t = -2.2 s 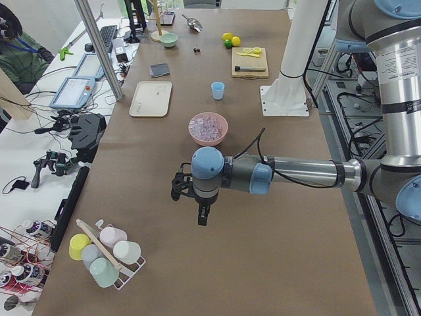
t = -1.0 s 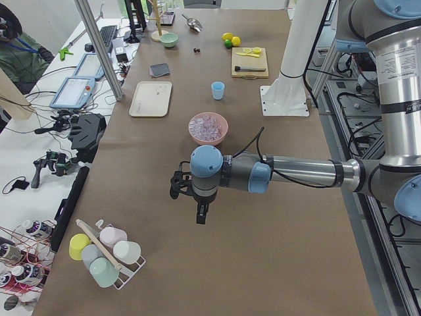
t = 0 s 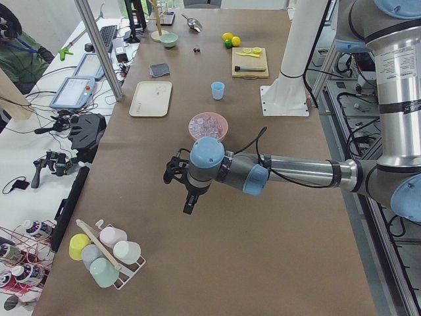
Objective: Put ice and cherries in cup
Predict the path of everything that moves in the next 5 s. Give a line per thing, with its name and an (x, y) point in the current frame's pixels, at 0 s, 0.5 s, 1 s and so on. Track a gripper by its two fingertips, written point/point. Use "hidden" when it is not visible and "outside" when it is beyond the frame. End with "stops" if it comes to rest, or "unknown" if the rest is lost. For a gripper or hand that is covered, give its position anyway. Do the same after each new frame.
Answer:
robot's left gripper: (188, 208)/(197, 187) (175, 174)/(187, 156) (184, 141)/(192, 124) (192, 122)/(198, 107) (198, 117)/(202, 104) (202, 125)/(205, 113) (202, 123)/(204, 116) (202, 123)/(204, 117) (202, 124)/(204, 118) (202, 123)/(203, 120) (202, 119)/(203, 116)

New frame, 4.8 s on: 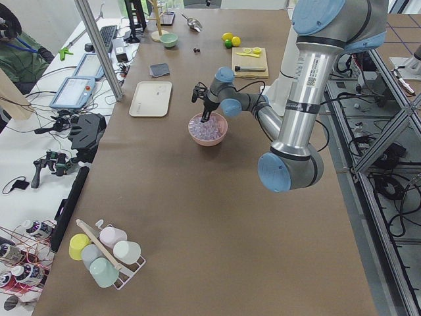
clear ice cube: (203, 122) (204, 110) (205, 98) (208, 87) (215, 82) (217, 84) hidden hidden hidden hidden hidden
robot's left gripper: (202, 122)/(203, 119) (202, 113)/(203, 110) (203, 101)/(203, 97) (210, 88)/(210, 85) (217, 84)/(217, 80) (219, 84)/(219, 80) (222, 86)/(221, 76) (222, 88)/(222, 76) (216, 105)/(219, 93) (209, 126)/(214, 114) (208, 136)/(213, 124)

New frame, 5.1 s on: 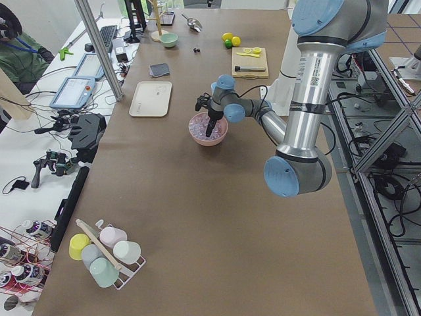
clear ice cube: (214, 137) (214, 137) (214, 137) (214, 137) (214, 137) (214, 137) (215, 135) (216, 129) (213, 123) (209, 117) (206, 110)
robot's left gripper: (208, 136)/(213, 125) (210, 138)/(214, 127) (214, 138)/(218, 128) (214, 141)/(219, 131) (215, 139)/(218, 134) (216, 138)/(217, 135) (216, 135)/(217, 132) (216, 130)/(218, 126) (217, 122)/(218, 119) (213, 115)/(216, 113) (205, 112)/(208, 110)

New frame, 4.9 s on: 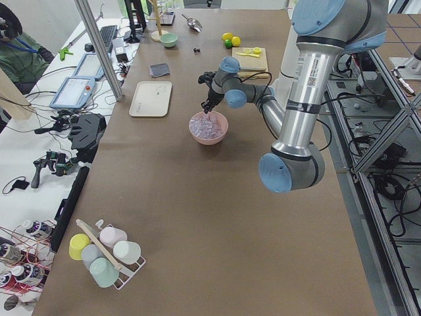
clear ice cube: (205, 111) (210, 101) (214, 90) (216, 84) (217, 81) hidden hidden hidden hidden hidden hidden
robot's left gripper: (206, 113)/(209, 111) (204, 103)/(207, 101) (210, 92)/(212, 89) (219, 84)/(221, 81) (220, 83)/(221, 80) (220, 85)/(222, 78) (219, 83)/(222, 75) (212, 94)/(217, 83) (197, 109)/(204, 100) (183, 117)/(194, 111) (177, 120)/(191, 116)

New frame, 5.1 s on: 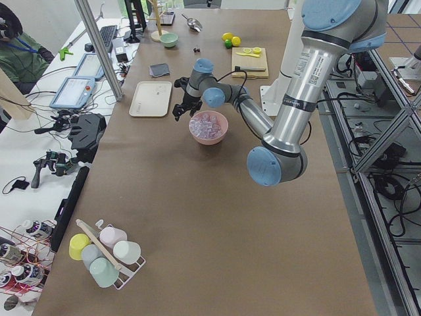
robot's left gripper: (177, 121)/(191, 117) (182, 125)/(195, 121) (198, 125)/(207, 115) (212, 131)/(219, 120) (218, 135)/(223, 124) (219, 137)/(224, 126) (219, 140)/(223, 130) (219, 140)/(223, 132) (220, 137)/(221, 134) (219, 131)/(221, 128) (215, 118)/(216, 115)

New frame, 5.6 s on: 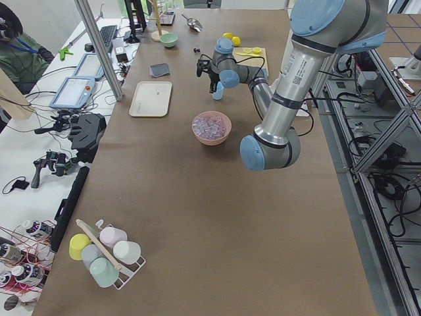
robot's left gripper: (212, 93)/(212, 90) (214, 86)/(214, 83) (216, 85)/(216, 81) (216, 83)/(215, 80) (216, 84)/(215, 77) (217, 87)/(217, 74) (219, 94)/(220, 82) (214, 111)/(218, 101) (204, 155)/(212, 142) (192, 203)/(201, 183) (193, 215)/(202, 193)
robot's right gripper: (209, 8)/(209, 5) (209, 8)/(209, 5) (209, 8)/(209, 5) (209, 8)/(209, 5) (209, 8)/(209, 5) (209, 8)/(209, 5) (209, 17)/(209, 13) (208, 37)/(210, 33) (209, 48)/(211, 43) (212, 56)/(214, 49) (213, 61)/(213, 54)

